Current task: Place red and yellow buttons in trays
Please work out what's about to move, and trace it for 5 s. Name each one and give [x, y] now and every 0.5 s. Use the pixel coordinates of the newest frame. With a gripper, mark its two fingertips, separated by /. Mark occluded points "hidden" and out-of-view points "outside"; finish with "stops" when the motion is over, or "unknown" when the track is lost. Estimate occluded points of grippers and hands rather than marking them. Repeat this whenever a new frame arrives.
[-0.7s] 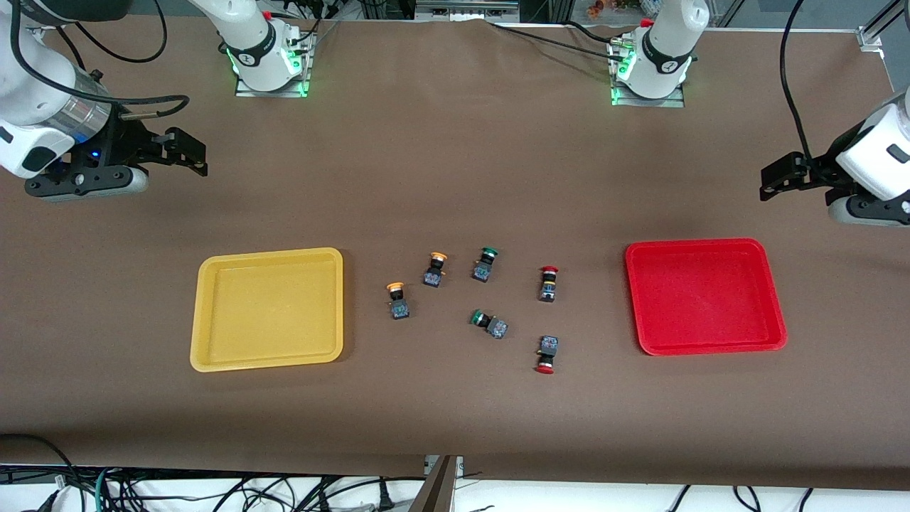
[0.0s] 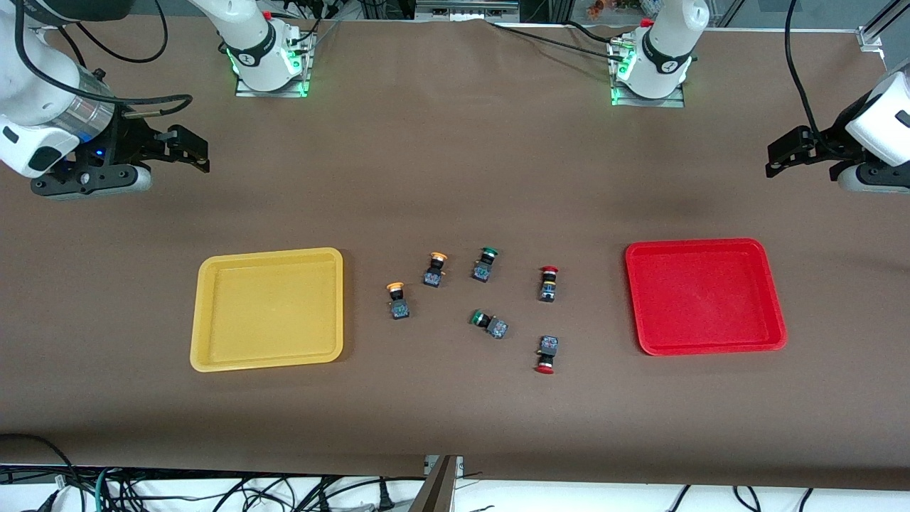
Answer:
yellow-capped push button: [398, 300] [398, 300] [398, 300] [398, 300] [398, 300] [357, 311] [295, 321] [270, 323] stops
robot's left gripper: [768, 172]/[826, 175] [767, 173]/[825, 175] [760, 173]/[817, 177] [648, 237]/[695, 247] [565, 286]/[603, 293] [532, 284]/[568, 292] [533, 282]/[554, 287] [583, 270]/[597, 272] [676, 268]/[690, 272] [662, 272]/[688, 281] [637, 288]/[677, 302]
robot's right gripper: [151, 175]/[205, 168] [176, 182]/[228, 174] [308, 250]/[351, 242] [369, 296]/[406, 285] [380, 312]/[413, 303] [364, 311]/[380, 307] [284, 328]/[301, 321] [276, 320]/[309, 310] [390, 273]/[427, 278] [424, 266]/[454, 274] [403, 277]/[417, 279]

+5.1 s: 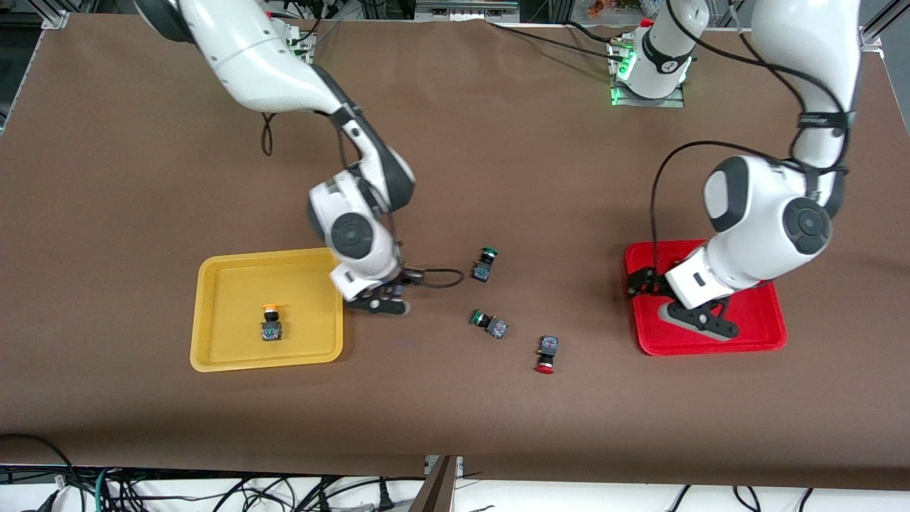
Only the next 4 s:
red-capped push button: [546, 356] [546, 356] [546, 356] [546, 356] [546, 356] hidden hidden hidden [712, 300]
robot's left gripper: [628, 295]/[668, 309] [549, 322]/[586, 337] [531, 340]/[568, 355] [526, 342]/[555, 354] [541, 344]/[557, 350] [640, 301]/[657, 310] [711, 283]/[726, 293] [728, 281]/[767, 307] [761, 207]/[815, 218]
robot's right gripper: [393, 280]/[406, 281] [315, 299]/[324, 298] [297, 295]/[334, 291] [259, 263]/[307, 258] [189, 211]/[243, 207] [158, 190]/[212, 186] stops

